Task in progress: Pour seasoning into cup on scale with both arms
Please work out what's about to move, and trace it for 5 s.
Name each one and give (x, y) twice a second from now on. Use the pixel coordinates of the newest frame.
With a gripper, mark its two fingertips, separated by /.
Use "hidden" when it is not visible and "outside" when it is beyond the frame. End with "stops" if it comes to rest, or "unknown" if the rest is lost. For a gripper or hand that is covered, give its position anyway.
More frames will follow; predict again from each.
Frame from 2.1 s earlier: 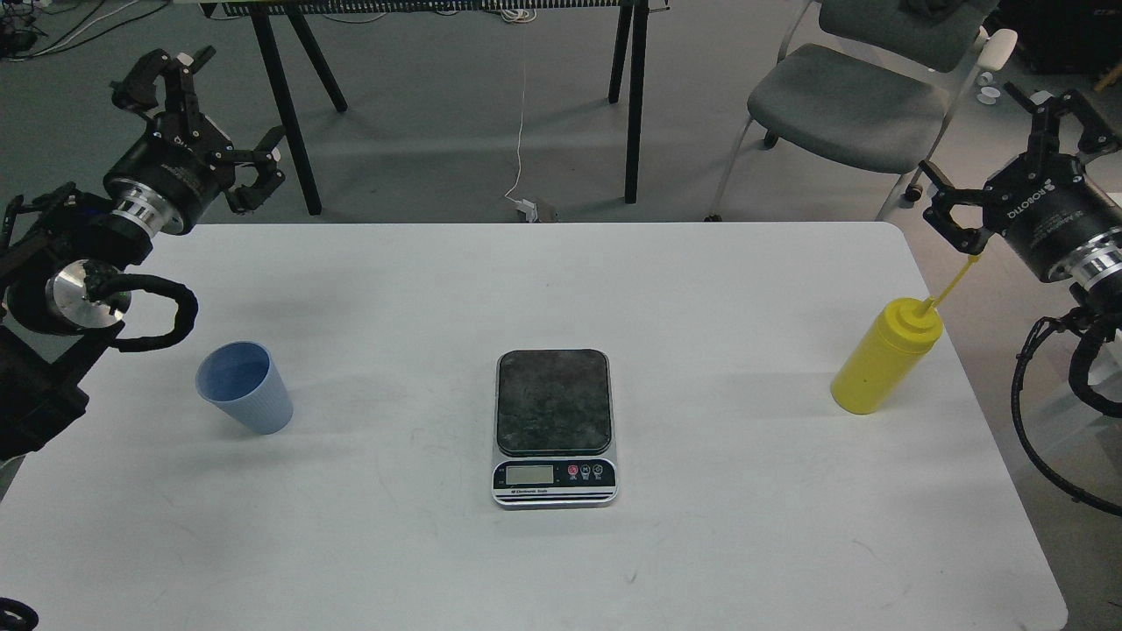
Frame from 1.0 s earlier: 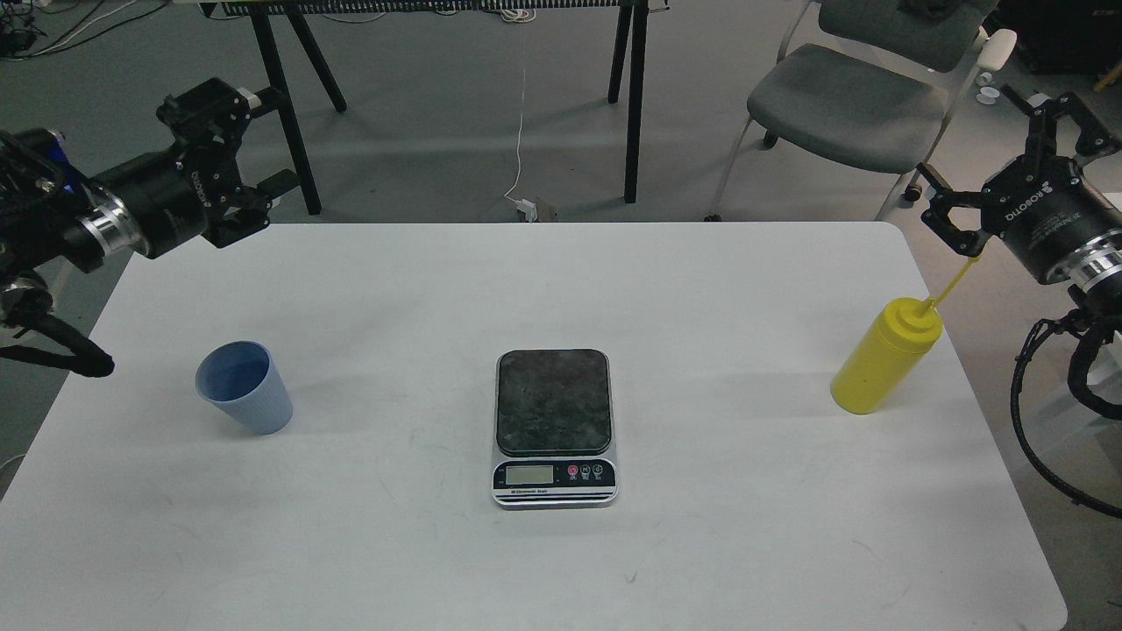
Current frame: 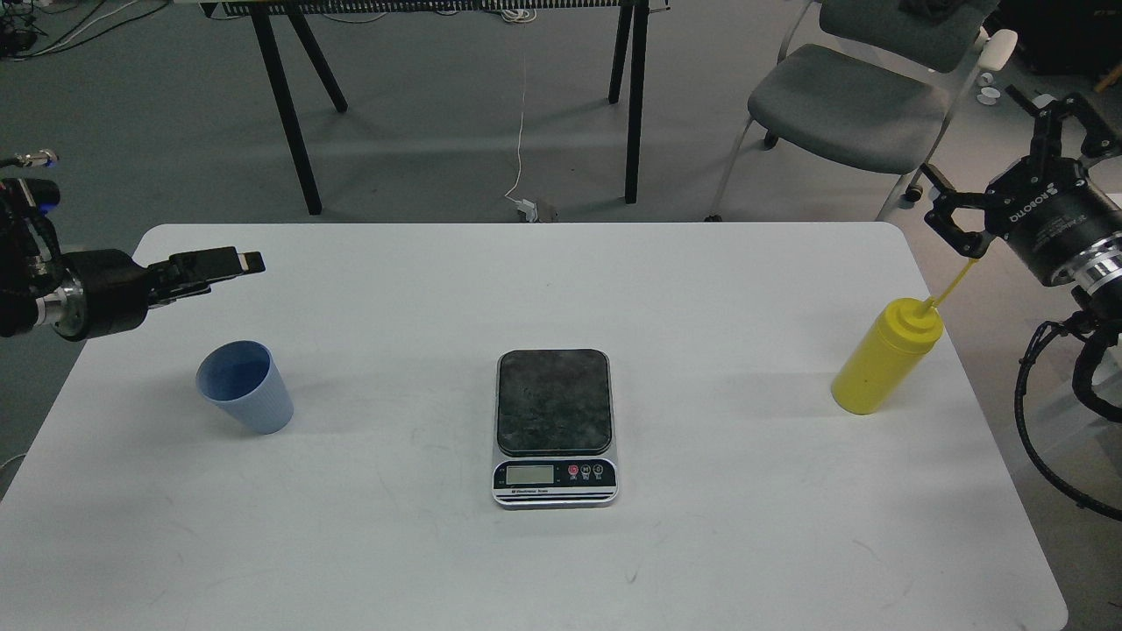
blue plastic cup: (245, 387) (245, 387) (245, 387) (243, 389) (231, 394) (279, 375) (441, 325) (545, 332) (546, 355) (544, 360) (550, 372)
robot's left gripper: (257, 265)/(207, 283) (240, 311)/(186, 319) (228, 351)/(171, 352) (217, 369)/(185, 370) (203, 395)/(200, 394) (225, 370)/(224, 370) (418, 310)/(416, 310) (531, 307)/(529, 305) (532, 333)/(529, 330) (538, 337)/(535, 334) (541, 356)/(537, 351)

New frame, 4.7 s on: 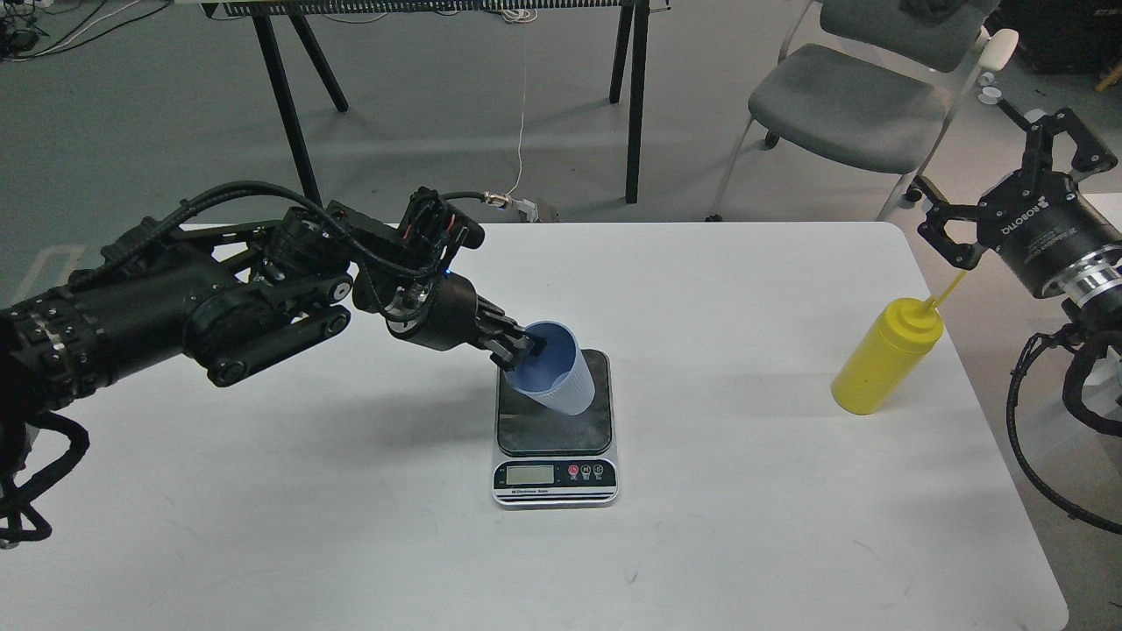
blue plastic cup: (549, 368) (551, 377) (564, 378) stops
yellow squeeze bottle: (887, 356) (887, 356) (887, 356) (887, 356) (887, 356) (887, 356) (887, 356) (887, 356) (889, 349) (882, 325) (831, 256)
robot's left gripper: (541, 351)/(537, 348) (539, 353)/(535, 347) (568, 370)/(543, 333) (608, 171)/(563, 158) outside outside/(272, 5) outside/(269, 21) outside/(256, 31) outside/(257, 35) outside/(256, 36) outside/(237, 34)
robot's right gripper: (1006, 103)/(925, 171) (1002, 108)/(923, 176) (998, 113)/(919, 180) (1000, 114)/(921, 181) outside outside (1089, 413)/(999, 434) (934, 369)/(858, 396) (956, 349)/(877, 373) (933, 327)/(856, 350) (899, 315)/(851, 330)

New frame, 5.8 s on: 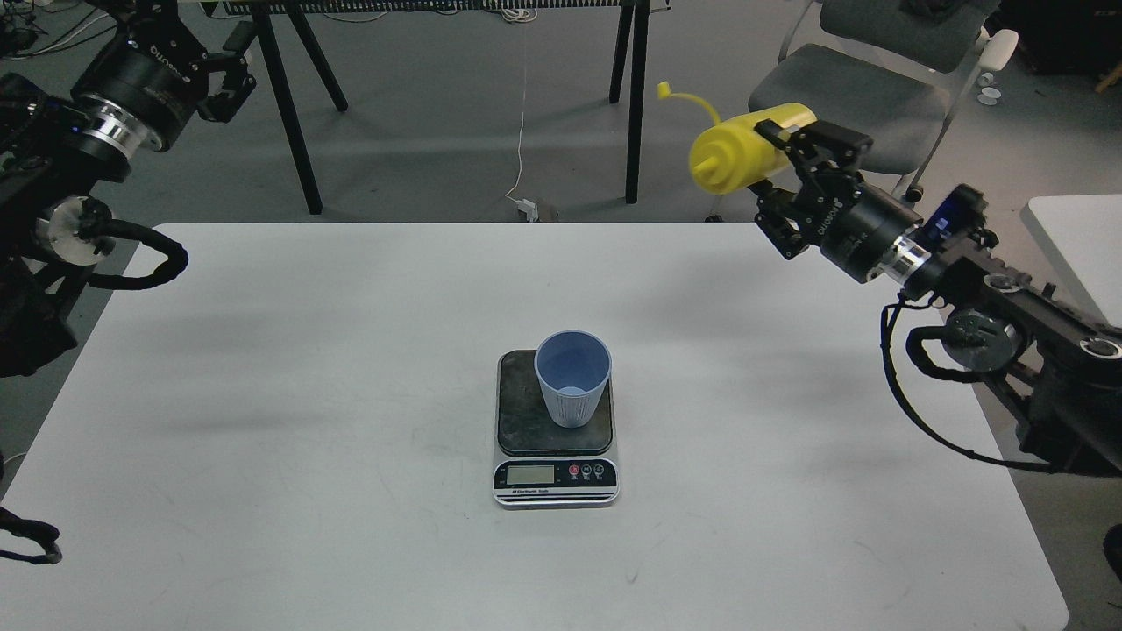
yellow squeeze bottle: (752, 147) (650, 147) (589, 161) (558, 187) (553, 185) (651, 93) (819, 107) (889, 242) (888, 319) (862, 343) (860, 350)
robot's left gripper: outside/(245, 26) outside/(261, 24) outside/(261, 29) outside/(266, 30) outside/(264, 28) outside/(266, 26) outside/(277, 30) outside/(281, 33) outside/(279, 35) outside/(280, 21) outside/(283, 22)
robot's right gripper: (770, 123)/(749, 165) (601, 151)/(629, 164) (572, 185)/(605, 171) (544, 212)/(577, 193) (527, 221)/(560, 203) (633, 61)/(640, 107) (847, 86)/(793, 121) (927, 235)/(868, 246) (923, 307)/(871, 311) (891, 334)/(838, 339) (897, 335)/(828, 343)

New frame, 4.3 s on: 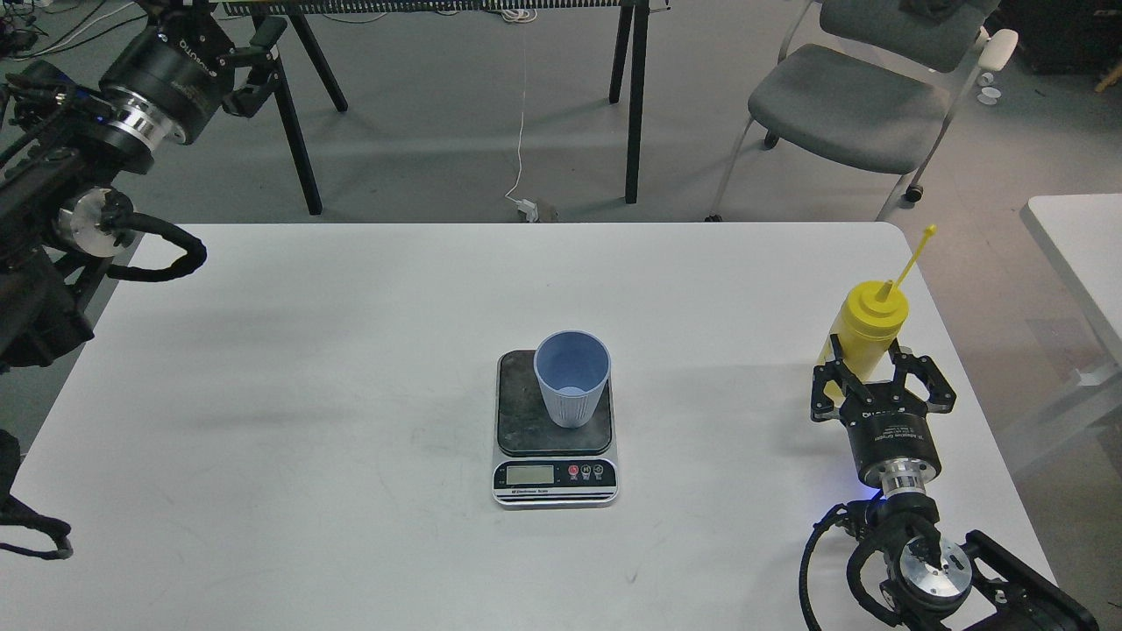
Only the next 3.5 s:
robot's left gripper: outside/(274, 21) outside/(284, 22) outside/(283, 22) outside/(284, 20) outside/(284, 20) outside/(286, 19) outside outside
robot's right gripper: (890, 332)/(840, 336) (894, 336)/(833, 342) (904, 341)/(825, 350) (914, 358)/(834, 367) (937, 384)/(854, 395) outside/(1062, 331) outside/(1072, 56) outside/(788, 41)

